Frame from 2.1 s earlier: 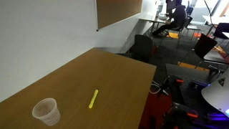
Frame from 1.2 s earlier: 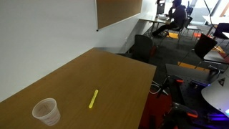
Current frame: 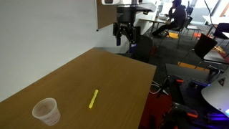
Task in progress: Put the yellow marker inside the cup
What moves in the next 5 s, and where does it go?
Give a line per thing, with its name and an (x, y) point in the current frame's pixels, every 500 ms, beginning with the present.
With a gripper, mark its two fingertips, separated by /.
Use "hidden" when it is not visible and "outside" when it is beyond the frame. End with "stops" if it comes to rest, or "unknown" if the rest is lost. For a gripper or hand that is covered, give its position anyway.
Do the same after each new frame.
gripper: (118, 46)/(130, 52) (118, 49)/(130, 55) (111, 57)/(124, 64) (104, 74)/(119, 80) (100, 82)/(115, 86) (93, 87)/(107, 91) (92, 89)/(106, 92) (91, 93)/(105, 95) (90, 94)/(103, 97) (87, 93)/(100, 96) (87, 95)/(99, 98)

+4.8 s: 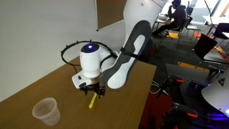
yellow marker: (93, 99) (93, 99) (90, 98) (88, 96) (85, 90) (83, 87) (81, 89) (78, 90) (73, 92) (66, 93) (57, 95)
gripper: (87, 94)/(99, 97) (89, 97)/(97, 98) (90, 97)/(93, 98) (89, 94)/(92, 94) (86, 86)/(89, 87) (84, 85)/(87, 86) (81, 86)/(84, 87) (77, 90)/(81, 90) (74, 92)/(78, 92) (63, 97)/(68, 97) (54, 99)/(58, 100)

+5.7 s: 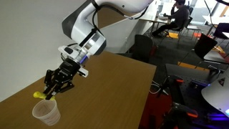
yellow marker: (45, 96) (42, 97) (39, 99) (39, 101) (44, 108) (45, 113) stops
gripper: (45, 97)/(49, 100) (31, 91)/(34, 94) (36, 99)/(39, 102) (39, 101)/(42, 104) (44, 106)/(49, 111) (32, 100)/(45, 111) (23, 89)/(39, 103) (38, 79)/(55, 93) (59, 70)/(74, 84) (78, 60)/(90, 73) (96, 56)/(104, 69)

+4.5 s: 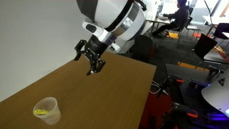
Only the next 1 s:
gripper: (77, 61)/(89, 74) (95, 56)/(103, 69) (100, 55)/(107, 69)

